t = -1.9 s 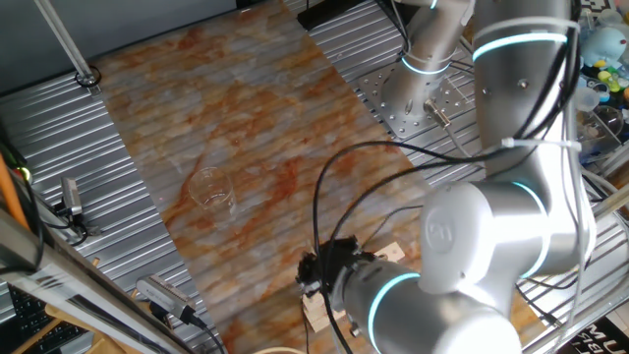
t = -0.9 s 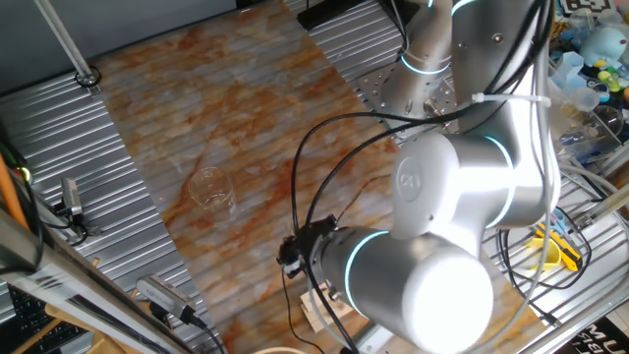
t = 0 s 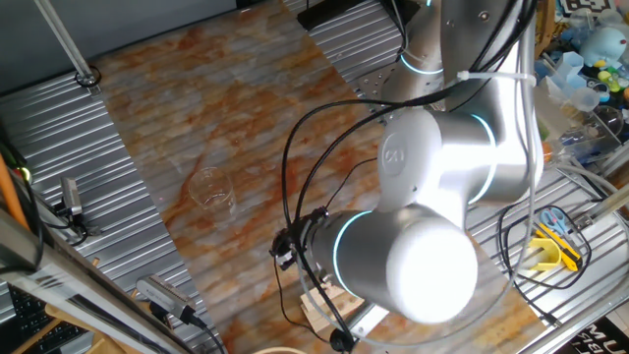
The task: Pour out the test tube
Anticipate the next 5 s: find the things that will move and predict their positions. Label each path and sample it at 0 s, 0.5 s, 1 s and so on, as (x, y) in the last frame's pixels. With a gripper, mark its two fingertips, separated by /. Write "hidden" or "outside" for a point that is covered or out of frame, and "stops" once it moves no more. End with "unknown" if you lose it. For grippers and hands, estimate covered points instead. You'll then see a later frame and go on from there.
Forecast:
clear glass test tube: hidden hidden hidden hidden (293, 267) (280, 251) (271, 238) (267, 232) (263, 228) (261, 227) (258, 225)
gripper: (287, 230)/(282, 234) (287, 232)/(282, 237) (288, 230)/(283, 235) (288, 231)/(282, 235) (282, 226)/(277, 231) (269, 216)/(264, 220) (260, 208)/(255, 212) (254, 207)/(249, 212) stops

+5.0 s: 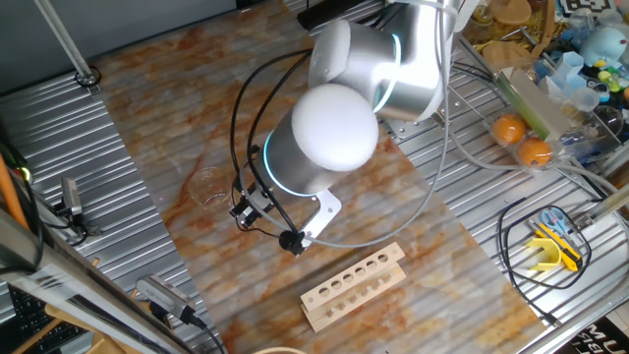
clear glass test tube: (258, 225) (256, 225) (253, 223) (250, 218) (246, 215) (241, 212) (236, 209) stops
gripper: (251, 206)/(247, 210) (251, 206)/(247, 211) (252, 206)/(248, 210) (252, 205)/(248, 210) (245, 202)/(241, 207) (233, 200)/(230, 205) stops

